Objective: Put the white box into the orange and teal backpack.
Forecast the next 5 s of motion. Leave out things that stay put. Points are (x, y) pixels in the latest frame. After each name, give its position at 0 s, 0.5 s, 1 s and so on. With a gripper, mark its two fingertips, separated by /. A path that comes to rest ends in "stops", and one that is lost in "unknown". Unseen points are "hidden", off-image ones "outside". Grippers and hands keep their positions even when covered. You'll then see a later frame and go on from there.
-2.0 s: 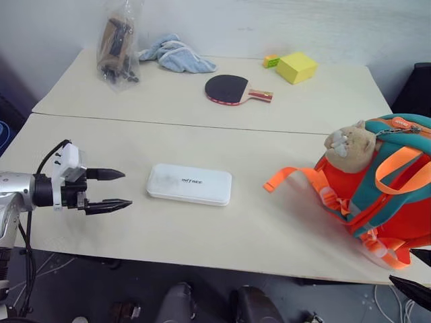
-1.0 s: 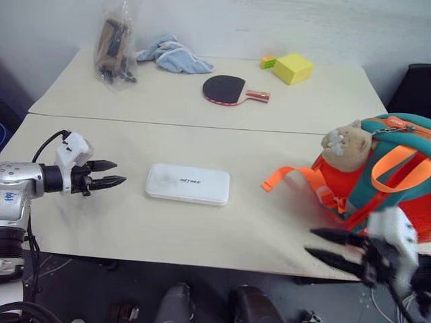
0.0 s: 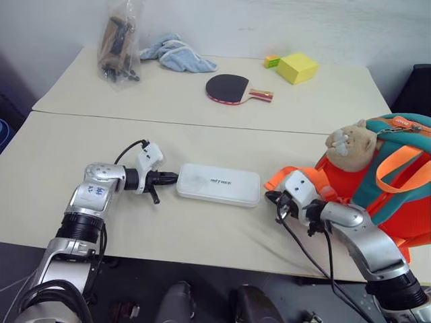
white plastic box: (219, 185) (220, 185) (225, 187) (234, 186) (234, 179) (237, 159) (240, 146) (237, 131) (224, 108) (210, 93) (213, 115)
orange and teal backpack: (385, 184) (385, 184) (385, 184) (385, 184) (385, 184) (385, 184) (385, 184) (383, 173) (370, 169) (341, 178) (336, 189)
beige plush keychain: (349, 147) (349, 147) (349, 147) (349, 147) (349, 147) (349, 147) (349, 147) (344, 130) (318, 129) (268, 157) (281, 173)
left gripper: (178, 179)/(178, 176) (180, 175)/(177, 175) (198, 178)/(192, 180) (228, 186)/(222, 189) (224, 179)/(220, 182) (223, 161)/(219, 164) (222, 154)/(218, 156) (220, 140)/(216, 143) (210, 120)/(206, 122) (195, 105)/(192, 106) (195, 124)/(193, 119)
right gripper: (265, 194)/(267, 192) (267, 189)/(269, 187) (269, 188)/(271, 186) (271, 189)/(273, 187) (273, 194)/(275, 191) (295, 203)/(299, 199) (367, 204)/(381, 197) (356, 157)/(364, 159) (328, 165)/(335, 168) (317, 201)/(323, 200) (348, 214)/(353, 213)

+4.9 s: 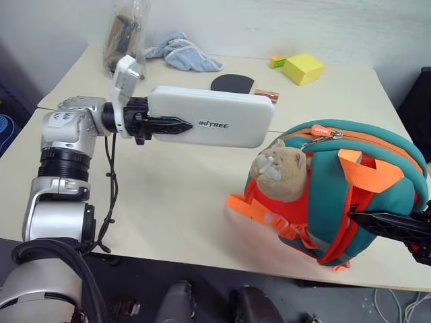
white plastic box: (211, 117) (224, 105) (241, 117) (254, 132) (263, 137) hidden hidden hidden hidden hidden hidden
orange and teal backpack: (335, 189) (339, 189) (340, 190) (340, 189) (337, 188) (332, 186) (327, 184) (327, 185) (325, 184) (322, 182) (319, 180)
beige plush keychain: (279, 172) (288, 175) (292, 178) (289, 178) (283, 177) (274, 175) (265, 174) (269, 178) (271, 179) (275, 179) (250, 140)
left gripper: (193, 126)/(191, 121) (203, 114)/(200, 110) (216, 126)/(215, 120) (231, 138)/(230, 131) (247, 145)/(249, 137) (265, 157)/(269, 147) (283, 169)/(290, 157) (242, 131)/(249, 107) (250, 170)/(263, 137) (267, 191)/(276, 168) (244, 151)/(250, 134)
right gripper: (348, 214)/(353, 213) (350, 214)/(354, 213) (349, 214)/(354, 213) (339, 214)/(345, 213) (330, 214)/(335, 212) (323, 212)/(329, 210) (316, 210)/(323, 208) (314, 208)/(320, 207) (310, 204)/(316, 203) (306, 200)/(312, 199) (308, 204)/(314, 203)

